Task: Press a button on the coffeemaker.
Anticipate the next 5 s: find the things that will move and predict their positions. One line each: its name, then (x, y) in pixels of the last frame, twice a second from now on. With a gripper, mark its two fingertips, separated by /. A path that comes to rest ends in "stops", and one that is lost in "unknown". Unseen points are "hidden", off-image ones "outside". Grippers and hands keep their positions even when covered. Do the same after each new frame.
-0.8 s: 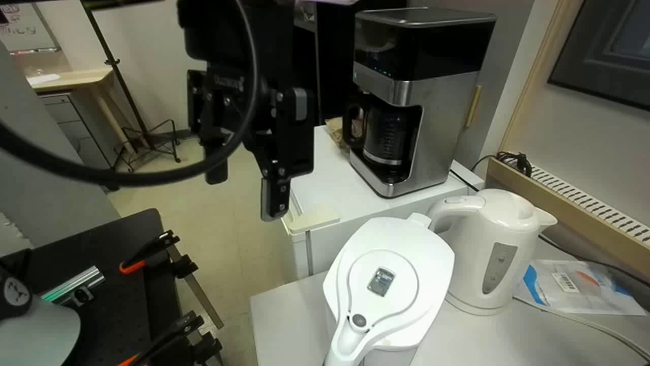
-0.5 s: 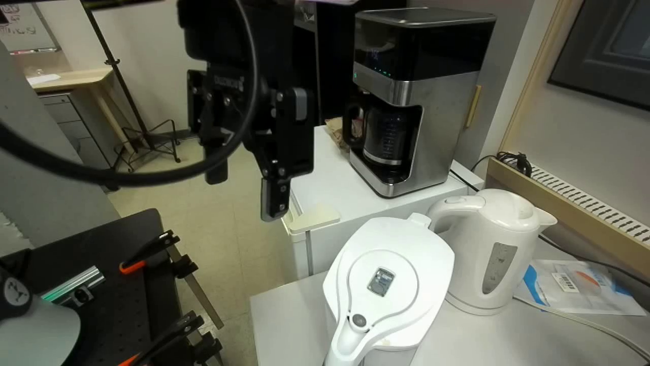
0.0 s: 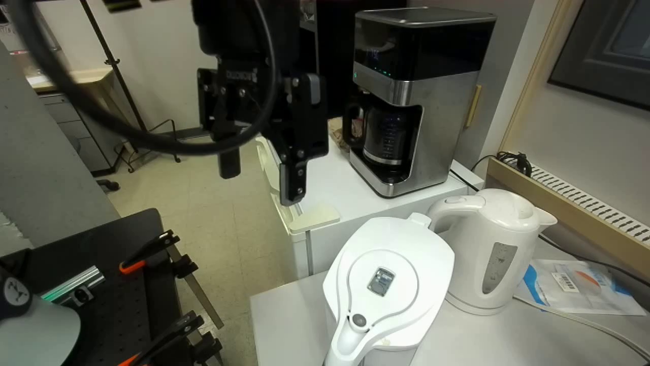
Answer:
gripper: (290, 205)/(234, 181) (333, 159)/(272, 161) (343, 134)/(310, 146) (337, 119)/(337, 120) (346, 104)/(346, 105) (363, 90)/(362, 90) (377, 88)/(376, 88) (385, 85)/(384, 85) stops

